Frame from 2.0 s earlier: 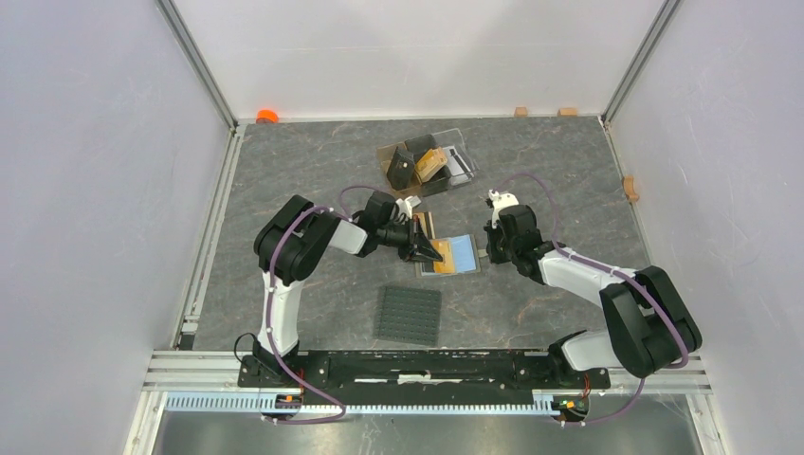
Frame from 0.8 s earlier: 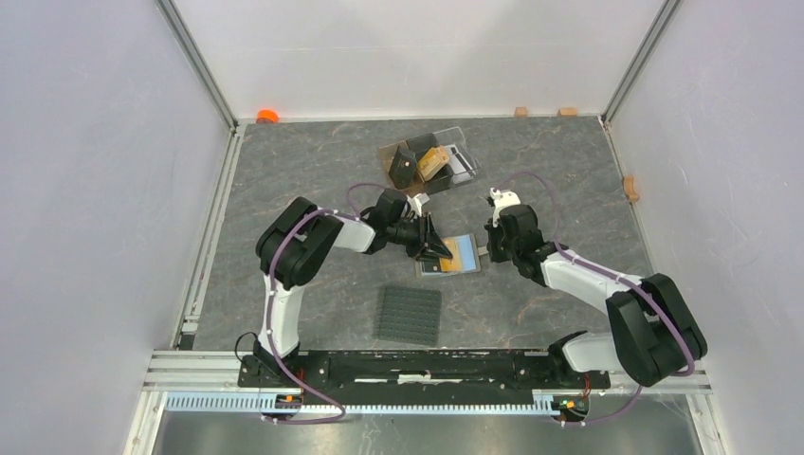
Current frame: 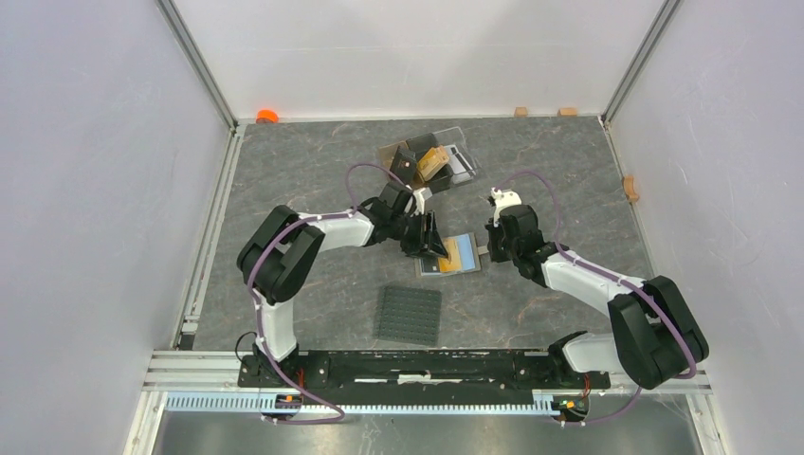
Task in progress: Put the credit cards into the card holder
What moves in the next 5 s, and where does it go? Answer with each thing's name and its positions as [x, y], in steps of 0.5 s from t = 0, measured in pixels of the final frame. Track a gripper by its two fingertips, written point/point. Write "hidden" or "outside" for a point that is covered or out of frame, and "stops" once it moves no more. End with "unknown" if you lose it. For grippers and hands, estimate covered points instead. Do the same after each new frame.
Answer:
orange credit card: [448, 255] [457, 254] [466, 252] [474, 251] [485, 245] hidden hidden hidden hidden hidden hidden
taupe card holder with blue sleeves: [448, 255] [450, 254] [456, 254] [463, 253] [473, 250] [473, 252] stops
robot's left gripper: [436, 258]/[447, 256] [449, 258]/[459, 256] [462, 256]/[472, 255] [470, 252]/[480, 250] [439, 255]/[453, 253] [425, 268]/[440, 266] [421, 264]/[436, 261] [432, 236]/[448, 233] [442, 239]/[460, 235] [448, 250]/[458, 250] [447, 253]/[453, 254]
robot's right gripper: [491, 245]/[491, 245] [491, 245]/[491, 245] [492, 246]/[492, 246] [497, 246]/[497, 246] [506, 228]/[506, 228] [460, 246]/[460, 246] [437, 261]/[453, 253] [488, 216]/[512, 212] [476, 252]/[496, 246] [472, 260]/[490, 255] [469, 258]/[482, 256]

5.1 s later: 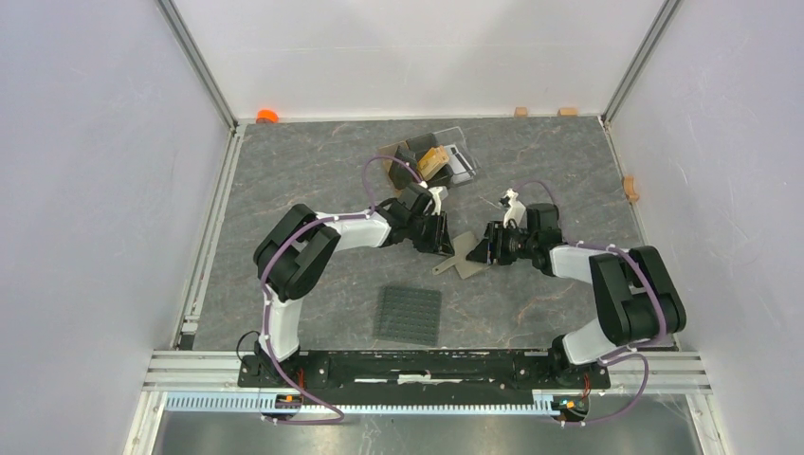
robot's left gripper: [448, 254]/[453, 254] [428, 241]/[448, 242] [393, 233]/[416, 231] [384, 249]/[407, 245] [411, 250]/[432, 247] [439, 255]/[451, 253] [452, 254]/[454, 253] [449, 253]/[457, 250] [404, 229]/[422, 224] [387, 248]/[406, 242] [410, 249]/[429, 246]
robot's right gripper: [467, 257]/[476, 256] [480, 244]/[480, 244] [510, 228]/[510, 228] [457, 256]/[478, 245] [464, 241]/[494, 232] [466, 257]/[493, 253] [459, 257]/[478, 254] [470, 250]/[472, 250] [496, 237]/[498, 236] [463, 257]/[479, 247] [460, 240]/[483, 230]

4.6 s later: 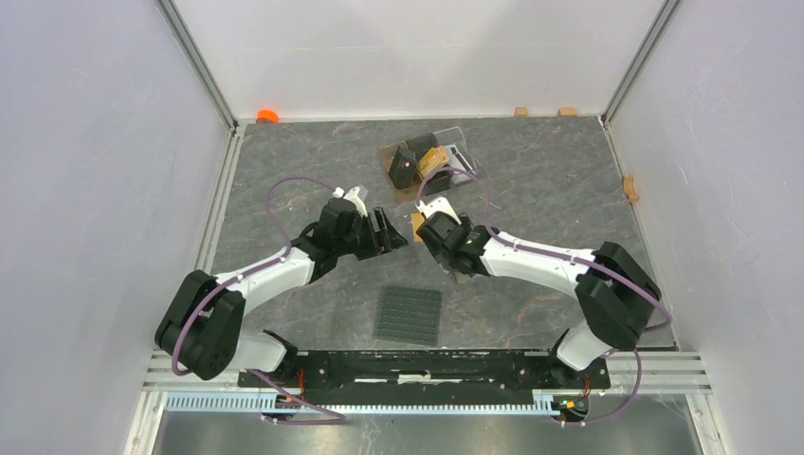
robot's left gripper: [387, 248]/[406, 242] [425, 249]/[444, 247] [442, 258]/[461, 257] [448, 254]/[462, 254] stops
robot's right gripper: [452, 257]/[473, 245] [475, 240]/[496, 233] [474, 250]/[492, 245] [484, 250]/[490, 248] [488, 248]/[489, 247] [490, 247]/[491, 247] [488, 247]/[488, 247] [472, 253]/[472, 253] stops

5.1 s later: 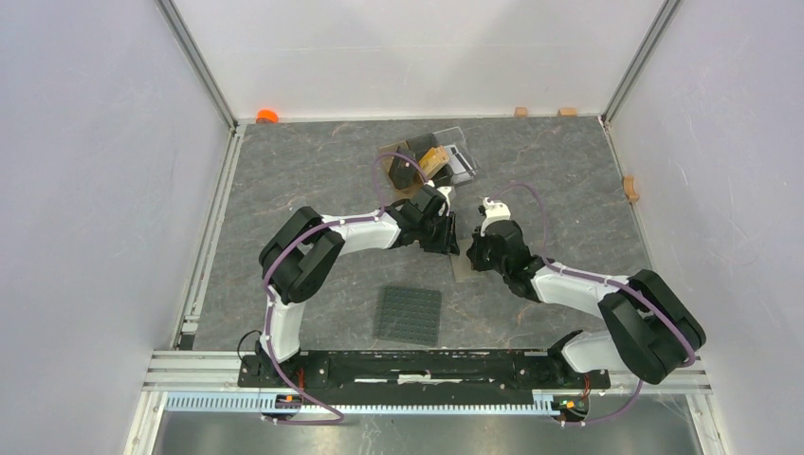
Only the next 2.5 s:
taupe card holder with blue sleeves: [467, 260] [467, 260] [467, 260] [467, 260] [472, 269] [475, 275]
robot's left gripper: [450, 253]/[458, 254] [450, 253]/[458, 253] [450, 253]/[458, 253] [450, 252]/[457, 252] [442, 249]/[455, 250] [376, 220]/[401, 214]
robot's right gripper: [468, 254]/[468, 254] [471, 258]/[471, 258] [470, 258]/[470, 258] [465, 261]/[465, 261] [462, 263]/[462, 263] [474, 252]/[501, 249]

